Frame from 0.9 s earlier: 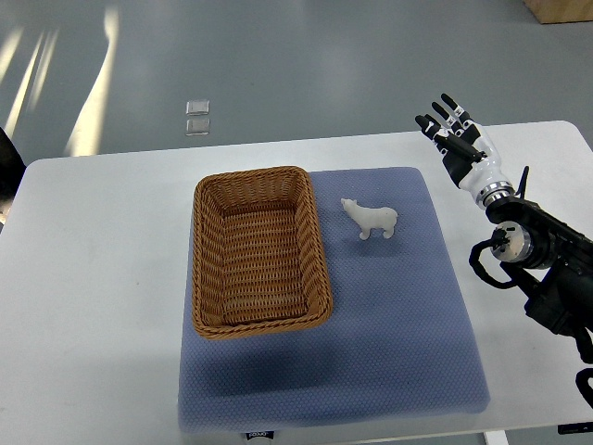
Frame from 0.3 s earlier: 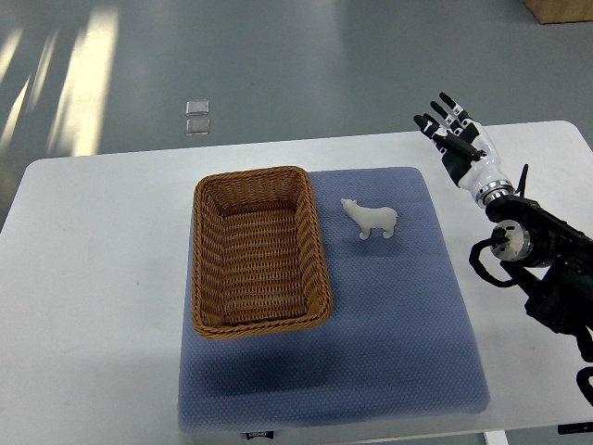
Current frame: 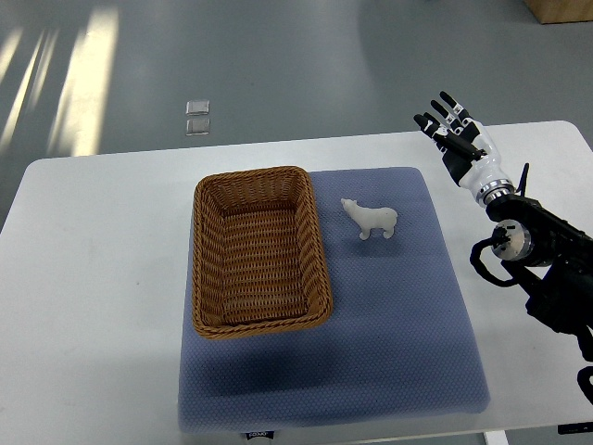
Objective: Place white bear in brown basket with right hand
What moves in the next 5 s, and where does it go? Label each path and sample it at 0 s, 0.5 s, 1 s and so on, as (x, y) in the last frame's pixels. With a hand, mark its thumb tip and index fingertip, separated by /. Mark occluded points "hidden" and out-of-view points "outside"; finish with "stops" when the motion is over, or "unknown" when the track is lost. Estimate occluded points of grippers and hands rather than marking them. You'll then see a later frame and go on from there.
white toy bear: (371, 218) (371, 218) (371, 218) (371, 218) (371, 218) (371, 218) (371, 218) (372, 221) (336, 213) (301, 206) (265, 198)
right robot hand: (436, 137)/(416, 118) (435, 138)/(414, 119) (436, 137)/(415, 118) (399, 172)/(388, 126) (377, 205)/(366, 145) (380, 238)/(353, 181) (379, 244)/(356, 200) (377, 233)/(365, 206) (347, 226)/(328, 199) (317, 218)/(290, 192) (286, 211)/(253, 185)

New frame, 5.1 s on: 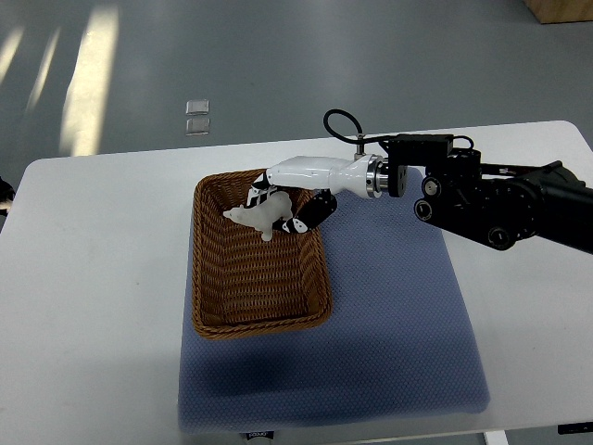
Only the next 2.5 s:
white toy bear: (261, 214) (260, 246) (256, 254) stops
right robot hand: (280, 226)/(249, 202) (277, 238)/(239, 207) (287, 217)/(243, 172) (329, 194)/(291, 155) (375, 172)/(346, 142) (422, 150)/(401, 130)

